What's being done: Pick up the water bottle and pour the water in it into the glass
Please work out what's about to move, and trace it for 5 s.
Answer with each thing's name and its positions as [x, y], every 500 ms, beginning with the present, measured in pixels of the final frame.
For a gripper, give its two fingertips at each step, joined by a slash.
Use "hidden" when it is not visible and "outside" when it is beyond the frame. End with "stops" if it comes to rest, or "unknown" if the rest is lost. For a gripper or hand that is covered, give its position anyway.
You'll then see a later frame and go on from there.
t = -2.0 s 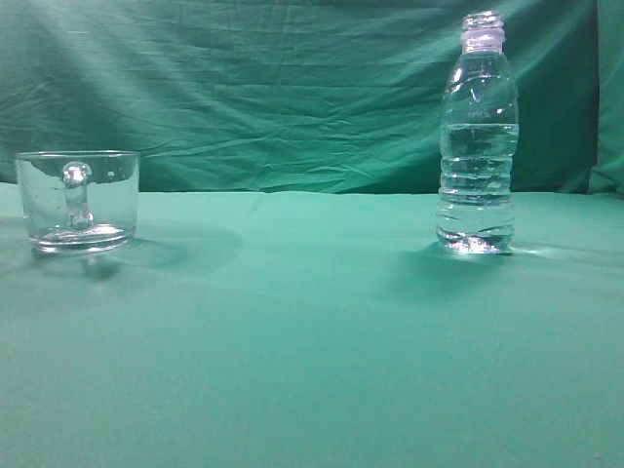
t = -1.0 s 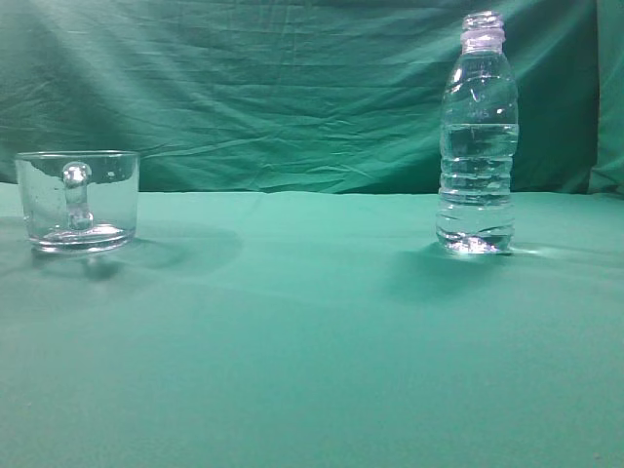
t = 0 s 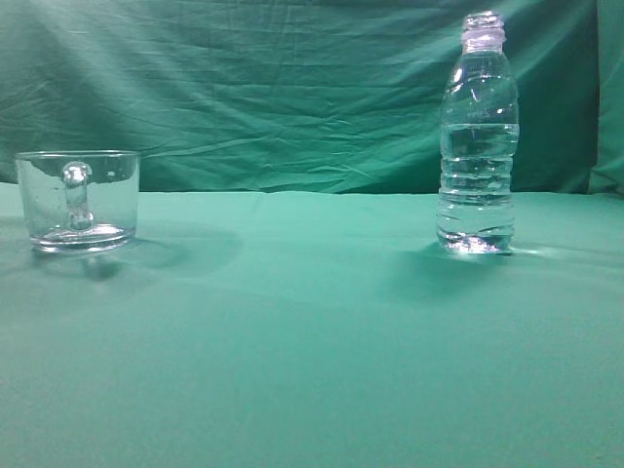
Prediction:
clear plastic water bottle: [478, 138] [478, 138] [478, 138] [478, 138] [478, 138] [478, 139] [472, 83] [405, 17] [291, 20] [219, 59] [195, 94]
robot's right gripper: outside outside [514, 2]/[586, 35] [457, 114]/[522, 135] [436, 162]/[491, 174] [447, 163]/[478, 167] [443, 146]/[472, 150] [387, 20]/[414, 17] [291, 11]/outside [201, 107]/[217, 85] [197, 139]/[202, 112]

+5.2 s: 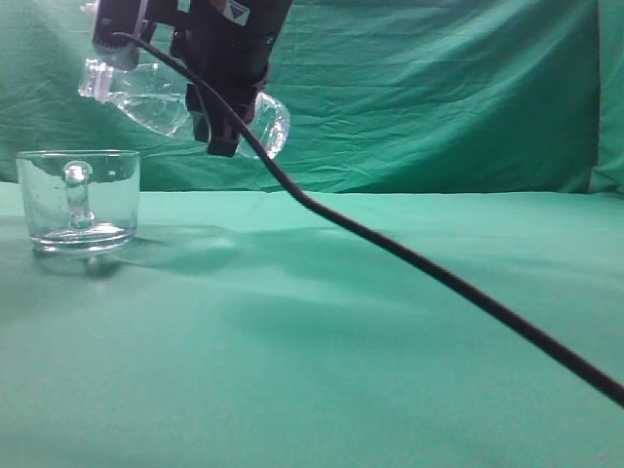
clear plastic water bottle: [187, 105] [194, 100] [198, 94] [199, 93] [196, 87] [218, 31] hidden hidden [577, 9] [557, 45] [521, 82]
robot's right gripper: [200, 135]/[203, 108] [208, 125]/[206, 96] [213, 117]/[208, 88] [214, 117]/[209, 87] [211, 115]/[212, 89] [200, 71]/[223, 57] outside outside outside [501, 80]/[531, 86] [458, 153]/[485, 157]

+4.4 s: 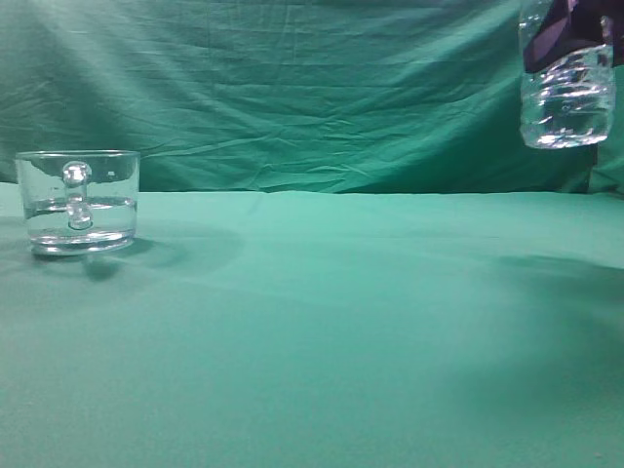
clear plastic water bottle: [566, 34] [531, 71] [495, 109] [467, 138] stops
robot's right gripper: [535, 53]/[567, 59] [469, 146]/[496, 151] [437, 165]/[461, 166] [423, 156]/[473, 164] outside/[495, 7] outside outside stops

